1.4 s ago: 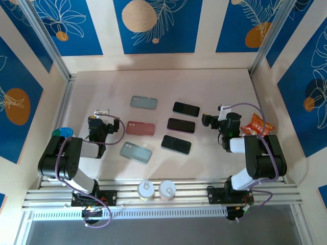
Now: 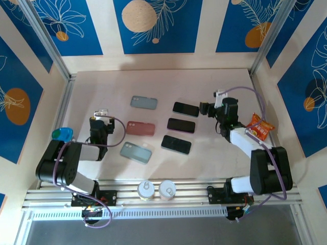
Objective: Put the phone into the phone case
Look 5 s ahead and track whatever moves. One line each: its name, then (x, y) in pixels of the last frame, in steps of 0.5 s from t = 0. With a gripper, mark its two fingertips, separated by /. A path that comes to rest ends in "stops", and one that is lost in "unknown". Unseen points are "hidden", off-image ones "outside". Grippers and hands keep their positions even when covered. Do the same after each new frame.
robot's left gripper: (97, 117)/(109, 117) (105, 102)/(117, 102) (114, 118)/(127, 118) (114, 119)/(128, 119) (114, 120)/(128, 120) (114, 121)/(128, 121) stops
robot's right gripper: (203, 103)/(218, 102) (189, 108)/(204, 104) (183, 116)/(198, 114) (181, 121)/(195, 120) (179, 120)/(193, 120) (177, 126)/(191, 125) (172, 132)/(186, 123) (170, 133)/(183, 123) (172, 127)/(186, 119) (173, 128)/(187, 122) (174, 130)/(187, 123)

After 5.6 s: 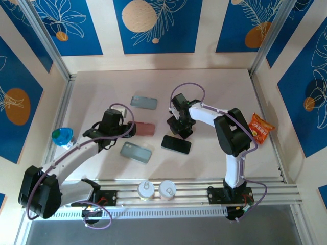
black phone with purple edge: (180, 127) (179, 124) (176, 122) (175, 122) (175, 122) (174, 122) (174, 121) (166, 113) (166, 113) (166, 110) (166, 110)
robot's left gripper: (121, 126)/(133, 127) (128, 127)/(140, 128) (146, 121)/(156, 122) (157, 120)/(165, 120) (160, 119)/(168, 118) (164, 117)/(168, 116) (168, 115)/(169, 114) (159, 108)/(160, 108) (158, 110)/(159, 109) stops
robot's right gripper: (176, 131)/(186, 125) (175, 127)/(184, 121) (173, 126)/(181, 120) (171, 126)/(179, 120) (170, 125)/(178, 118) (169, 125)/(178, 119) (169, 126)/(179, 120) (175, 126)/(187, 125) (172, 118)/(179, 120) (171, 115)/(176, 118) (170, 112)/(174, 115)

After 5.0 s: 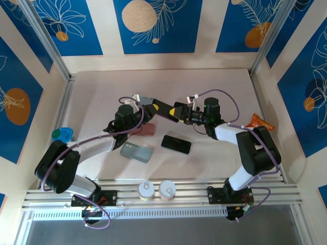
black phone with purple edge: (166, 110) (167, 110) (167, 111) (168, 112) (174, 112) (185, 111) (189, 112) (189, 113) (183, 117) (168, 119) (150, 120)
red phone case: (141, 129) (141, 129) (141, 129) (141, 129) (141, 129) (141, 129) (141, 129) (146, 128) stops
robot's left gripper: (157, 108)/(157, 107) (157, 107)/(158, 107) (156, 109)/(158, 107) (153, 112)/(157, 109) (136, 115)/(142, 112) (139, 127)/(142, 127) (148, 130)/(150, 129) (157, 126)/(160, 126) (154, 121)/(156, 121) (128, 132)/(133, 130) (126, 130)/(130, 127)
robot's right gripper: (170, 112)/(174, 115) (170, 111)/(173, 113) (174, 112)/(175, 113) (176, 112)/(177, 112) (183, 112)/(184, 113) (193, 111)/(194, 112) (197, 112)/(197, 113) (199, 113)/(199, 113) (189, 121)/(190, 121) (170, 110)/(170, 110) (156, 117)/(157, 117)

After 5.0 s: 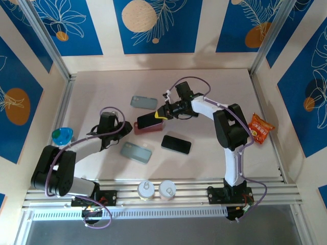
robot's left gripper: (126, 130)/(130, 127) (129, 130)/(134, 127) (130, 128)/(135, 124) (130, 128)/(135, 124) (133, 129)/(138, 125) (135, 129)/(140, 125) (135, 128)/(140, 124) stops

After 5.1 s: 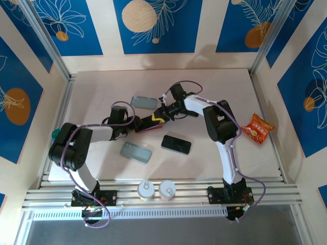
robot's right gripper: (152, 120)/(153, 121) (151, 123)/(155, 125) (151, 122)/(157, 125) (151, 121)/(159, 124) (152, 122)/(161, 126) (154, 122)/(163, 126) (156, 123)/(166, 126) (161, 120)/(171, 123) (164, 129)/(164, 129) stops

